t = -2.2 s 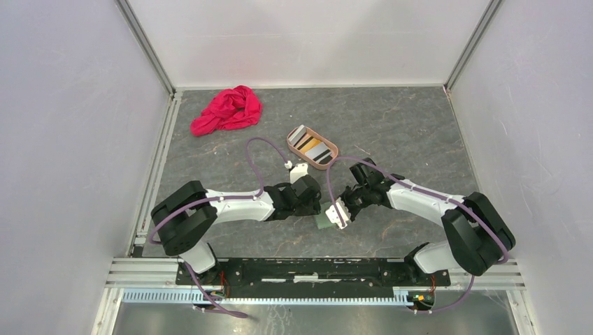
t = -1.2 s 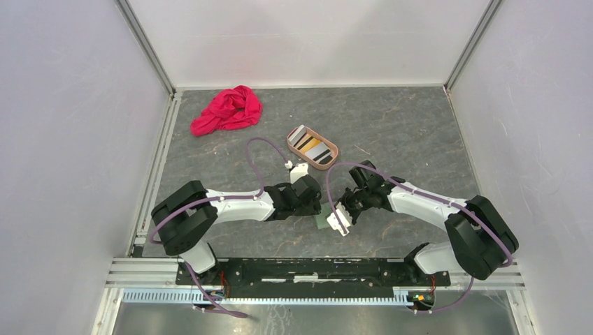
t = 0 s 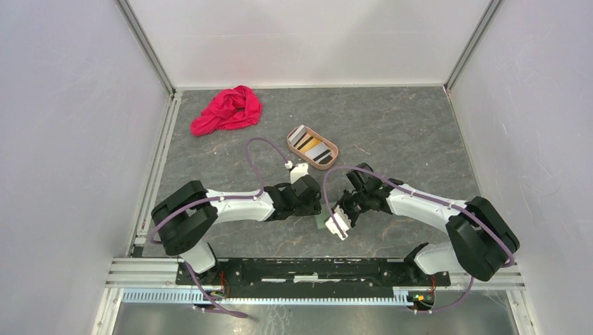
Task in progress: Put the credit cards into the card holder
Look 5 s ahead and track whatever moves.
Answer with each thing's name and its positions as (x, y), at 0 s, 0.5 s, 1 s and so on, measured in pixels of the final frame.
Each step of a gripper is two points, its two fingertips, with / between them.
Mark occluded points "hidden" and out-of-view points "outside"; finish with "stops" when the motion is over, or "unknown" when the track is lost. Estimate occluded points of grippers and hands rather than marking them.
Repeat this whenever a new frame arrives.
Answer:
green card holder: (328, 214) (328, 214) (328, 214) (328, 214) (328, 214) (328, 215) (328, 215) hidden hidden (335, 224) (335, 224)
robot's left gripper: (307, 208)/(319, 208) (308, 208)/(320, 207) (308, 208)/(319, 207) (308, 208)/(320, 207) (308, 208)/(320, 207) (308, 208)/(320, 207) (301, 211)/(313, 210) (293, 206)/(306, 204) (293, 205)/(305, 205) (307, 207)/(317, 208) (308, 208)/(318, 209)
robot's right gripper: (331, 211)/(331, 211) (332, 209)/(332, 209) (332, 209)/(332, 209) (332, 209)/(332, 209) (331, 211)/(331, 211) (329, 213)/(329, 213) (328, 214)/(328, 214) (330, 215)/(326, 212) (342, 220)/(332, 208) (335, 220)/(335, 220) (336, 221)/(336, 221)

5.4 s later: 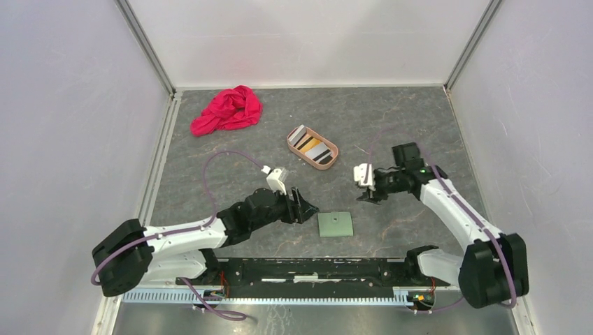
robot's left gripper: (304, 207)/(318, 208) (313, 223)/(322, 222) (313, 229)/(323, 228) (316, 228)/(325, 227) (320, 226)/(325, 225) (306, 199)/(325, 200) (280, 156)/(301, 163) (280, 163)/(302, 172) (288, 169)/(307, 179) (288, 169)/(306, 180) (285, 174)/(302, 185)
robot's right gripper: (356, 199)/(355, 185) (358, 198)/(360, 181) (358, 198)/(359, 181) (358, 198)/(359, 181) (359, 197)/(361, 181) (369, 191)/(373, 174) (387, 156)/(407, 134) (388, 145)/(411, 124) (385, 145)/(408, 125) stops

